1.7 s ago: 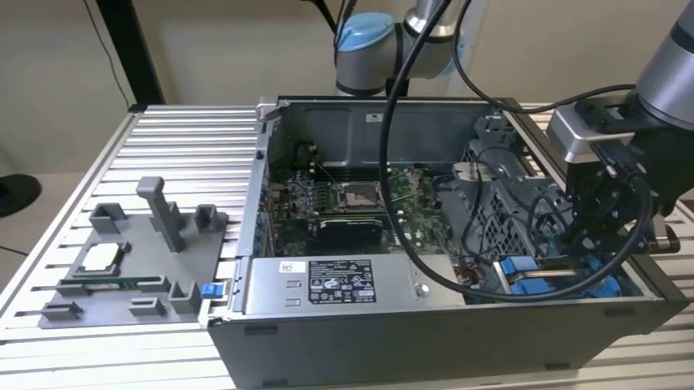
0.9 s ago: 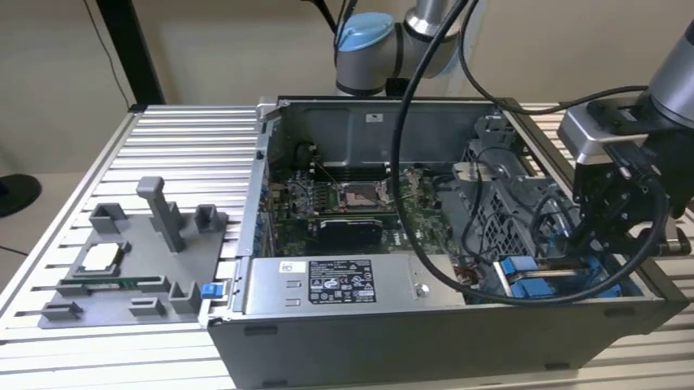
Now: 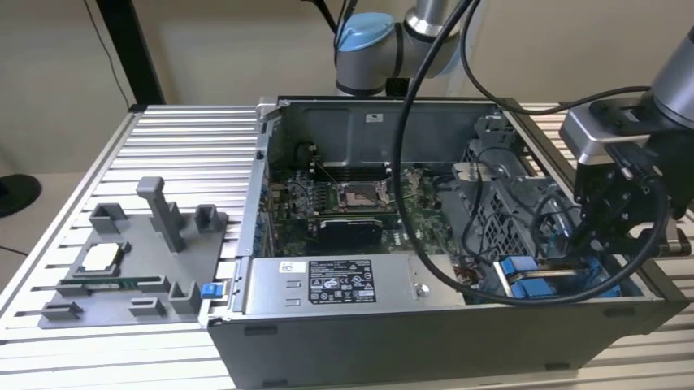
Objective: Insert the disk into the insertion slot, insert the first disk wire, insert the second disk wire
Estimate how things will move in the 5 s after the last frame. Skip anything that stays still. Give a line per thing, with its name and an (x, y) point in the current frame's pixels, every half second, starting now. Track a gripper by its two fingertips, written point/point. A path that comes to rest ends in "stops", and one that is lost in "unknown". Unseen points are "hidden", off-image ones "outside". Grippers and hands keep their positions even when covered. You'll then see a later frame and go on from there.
gripper: (580, 245)/(580, 245) (578, 245)/(578, 245) (576, 247)/(576, 247) (575, 249)/(575, 249) (574, 250)/(574, 250) (574, 251)/(574, 251) (573, 251)/(573, 251) (571, 252)/(571, 252) stops

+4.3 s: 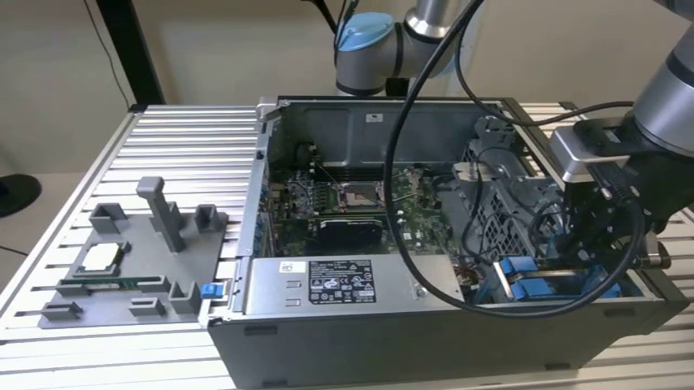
gripper: (568, 256)/(568, 256) (568, 256)/(568, 256) (571, 252)/(571, 252) (575, 247)/(575, 247) (580, 241)/(580, 241) (584, 236)/(584, 236) (584, 236)/(584, 236) (584, 236)/(584, 236) (585, 234)/(585, 234) stops

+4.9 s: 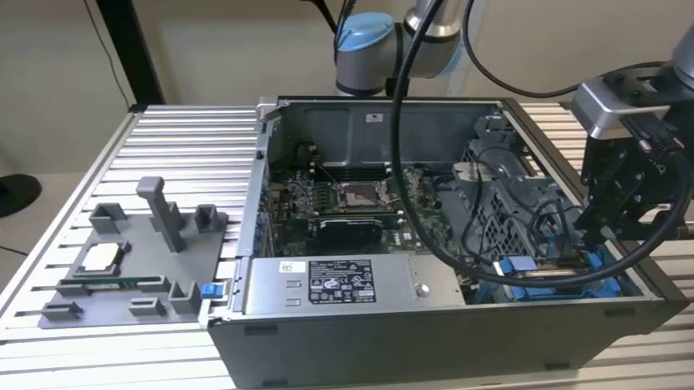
gripper: (587, 232)/(587, 232) (590, 231)/(590, 231) (596, 231)/(596, 231) (602, 231)/(602, 231) (608, 230)/(608, 230) stops

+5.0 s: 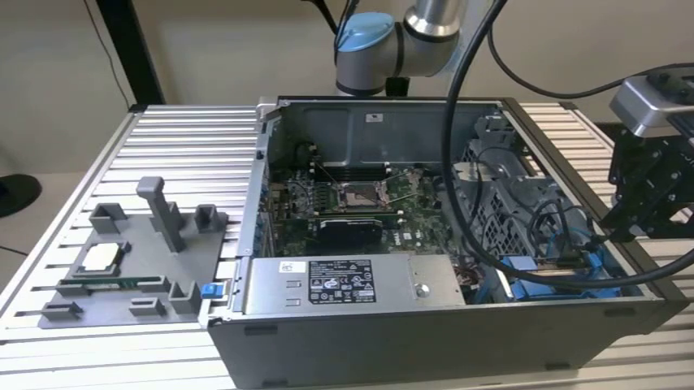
gripper: (613, 230)/(613, 230) (599, 193)/(644, 259) (599, 194)/(644, 260) (601, 194)/(646, 260) (600, 194)/(645, 260) (596, 194)/(640, 259) stops

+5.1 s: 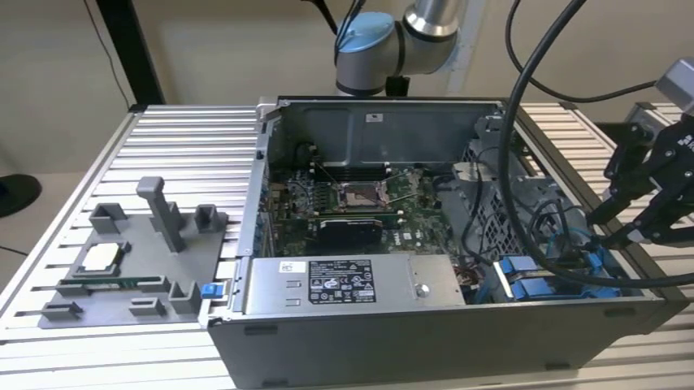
gripper: (591, 194)/(635, 260) (591, 194)/(635, 260) (590, 195)/(633, 261) (589, 194)/(631, 260) (600, 229)/(600, 229) (607, 231)/(607, 231) (605, 232)/(605, 232) (604, 231)/(604, 231) (596, 195)/(635, 263) (594, 192)/(631, 261) (594, 186)/(625, 256)

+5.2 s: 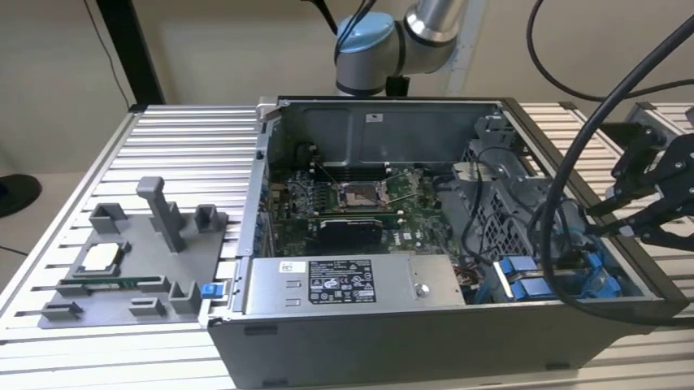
gripper: (593, 183)/(623, 253) (599, 187)/(629, 260) (607, 197)/(639, 273) (604, 200)/(635, 276) (601, 199)/(630, 275) (600, 198)/(628, 274) (600, 198)/(628, 274) (601, 237)/(601, 238) stops

